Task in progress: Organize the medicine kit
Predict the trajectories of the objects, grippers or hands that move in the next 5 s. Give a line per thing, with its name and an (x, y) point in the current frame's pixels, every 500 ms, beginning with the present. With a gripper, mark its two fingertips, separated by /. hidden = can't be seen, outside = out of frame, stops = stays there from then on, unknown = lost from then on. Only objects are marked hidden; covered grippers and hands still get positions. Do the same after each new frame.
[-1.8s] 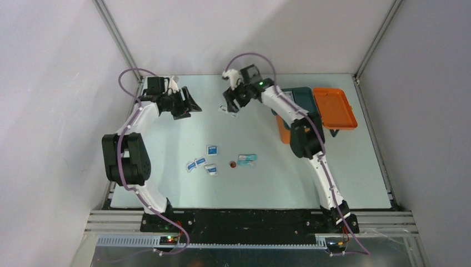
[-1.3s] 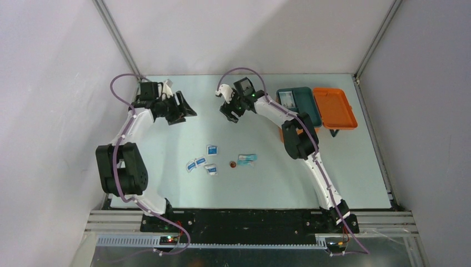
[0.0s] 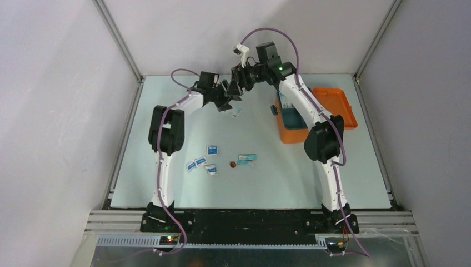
large white flat packet: (230, 110) (230, 110) (230, 110) (230, 110) (229, 110) (228, 110) (224, 104) (223, 95) (224, 91) (224, 90) (250, 82)
robot's left gripper: (232, 107)/(240, 99) (229, 123)/(237, 116) (215, 129)/(224, 121) (200, 106)/(208, 98) (211, 108)/(218, 98) (223, 109)/(225, 106) (225, 109)/(225, 109) (222, 85)/(222, 85) (225, 88)/(225, 88) (226, 87)/(226, 87) (215, 91)/(222, 85)
robot's right gripper: (226, 94)/(232, 88) (234, 96)/(242, 91) (230, 107)/(242, 104) (223, 109)/(237, 108) (222, 111)/(234, 112) (219, 113)/(231, 115) (224, 116)/(236, 117) (235, 97)/(240, 96) (229, 96)/(232, 95) (227, 95)/(228, 95) (247, 90)/(247, 90)

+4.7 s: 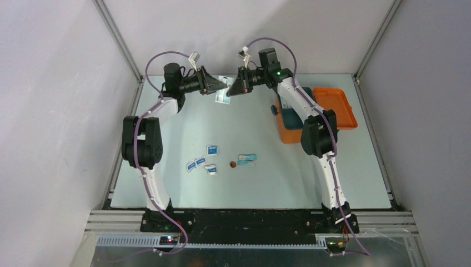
large white flat packet: (224, 90) (263, 81) (289, 89) (290, 97) (289, 97) (286, 96) (286, 97) stops
robot's left gripper: (225, 87)/(227, 86) (211, 95)/(221, 89) (210, 98)/(222, 94) (208, 100)/(220, 97) (207, 101)/(220, 98) (207, 102)/(220, 98) (208, 102)/(221, 99) (207, 103)/(221, 100) (206, 103)/(220, 101) (201, 115)/(216, 113) (192, 123)/(208, 120)
robot's right gripper: (228, 95)/(228, 95) (269, 81)/(269, 81) (296, 93)/(296, 93) (294, 102)/(294, 102) (292, 100)/(292, 100) (289, 99)/(291, 98) (290, 93)/(292, 92) (287, 92)/(288, 91) (287, 97)/(289, 96) (267, 93)/(274, 86) (250, 164)/(251, 148)

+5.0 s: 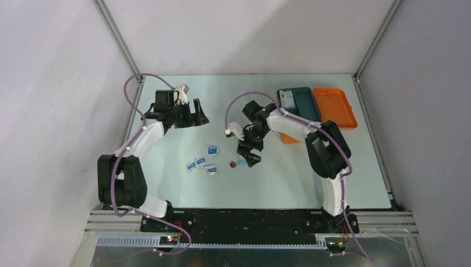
teal bandage strip: (247, 157) (247, 157) (248, 156) (250, 154) (250, 153) (251, 153) (253, 138) (276, 118) (291, 118) hidden hidden
robot's left gripper: (192, 123)/(208, 121) (189, 127)/(205, 125) (186, 130)/(202, 126) (187, 128)/(202, 123) (189, 122)/(204, 117) (189, 121)/(204, 116) (189, 121)/(204, 117) (190, 114)/(205, 109) (193, 111)/(208, 107) stops
robot's right gripper: (250, 165)/(250, 150) (245, 163)/(245, 148) (245, 161)/(245, 152) (243, 143)/(244, 141) (248, 149)/(249, 144) (251, 154)/(251, 149) (251, 144)/(251, 144) (277, 108)/(277, 108) (292, 116)/(292, 116) (285, 109)/(291, 109) (247, 134)/(249, 129)

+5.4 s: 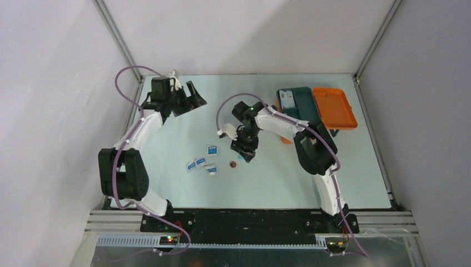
teal bandage strip: (247, 158) (247, 157) (247, 148) (252, 123) (281, 117) (293, 118) (293, 121) (293, 121) hidden hidden hidden
blue and white square sachet: (212, 150) (212, 150) (212, 150) (212, 150) (212, 150) (212, 150) (212, 150) (212, 150) (212, 150) (214, 151) (224, 144)
robot's left gripper: (191, 109)/(206, 102) (192, 110)/(206, 103) (192, 111)/(206, 104) (181, 117)/(194, 107) (179, 124)/(194, 117) (179, 123)/(196, 117) (197, 128)/(210, 129) (204, 144)/(215, 144) (204, 150)/(213, 146) (209, 154)/(216, 148) (211, 157)/(215, 152)
robot's right gripper: (248, 161)/(249, 153) (247, 159)/(248, 153) (247, 156)/(247, 156) (254, 117)/(254, 117) (293, 111)/(293, 111) (291, 115)/(297, 113) (269, 109)/(275, 105) (246, 126)/(253, 122) (221, 143)/(229, 145) (215, 148)/(222, 152) (214, 150)/(217, 152)

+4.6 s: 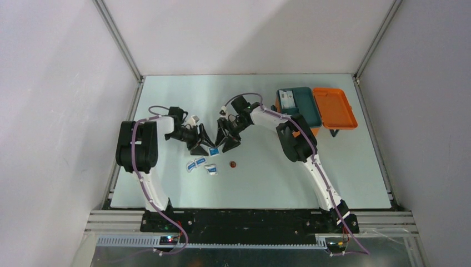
blue and white square sachet: (214, 151) (228, 141) (257, 116) (286, 91) (300, 94) (303, 100) stops
robot's left gripper: (209, 155)/(216, 148) (211, 157)/(214, 153) (206, 152)/(213, 145) (197, 125)/(207, 122) (197, 125)/(208, 124) (197, 129)/(209, 128) (192, 133)/(205, 135) (186, 143)/(196, 143) (189, 175)/(198, 169) (199, 172)/(207, 168) (204, 168)/(207, 167)
robot's right gripper: (215, 148)/(222, 152) (214, 150)/(216, 152) (221, 141)/(221, 141) (273, 85)/(273, 85) (301, 98)/(301, 98) (304, 100)/(307, 99) (296, 90)/(306, 86) (237, 123)/(241, 117) (222, 156)/(223, 152) (222, 164)/(225, 162) (227, 155)/(230, 152)

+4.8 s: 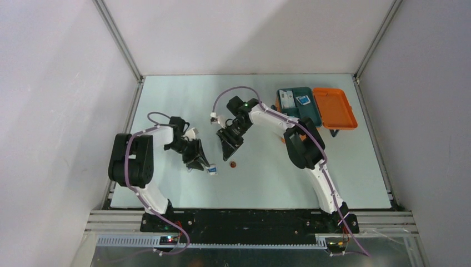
white sachet with blue band: (211, 170) (213, 168) (221, 140) (226, 121) (224, 134) (223, 141) (223, 141) (223, 141) (224, 141) (227, 136) (249, 95)
robot's left gripper: (204, 169)/(209, 166) (207, 168)/(208, 167) (217, 139)/(217, 139) (223, 113)/(223, 113) (225, 106)/(225, 106) (213, 117)/(220, 119) (214, 131)/(217, 130) (217, 141)/(217, 141) (218, 145)/(218, 145) (216, 142)/(220, 141) (212, 111)/(222, 112)
robot's right gripper: (225, 159)/(228, 157) (231, 149)/(235, 146) (244, 122)/(248, 117) (237, 112)/(240, 106) (233, 114)/(236, 110) (237, 121)/(240, 118) (229, 128)/(233, 128) (225, 137)/(230, 136) (223, 139)/(226, 139) (228, 136)/(228, 136) (288, 73)/(288, 73)

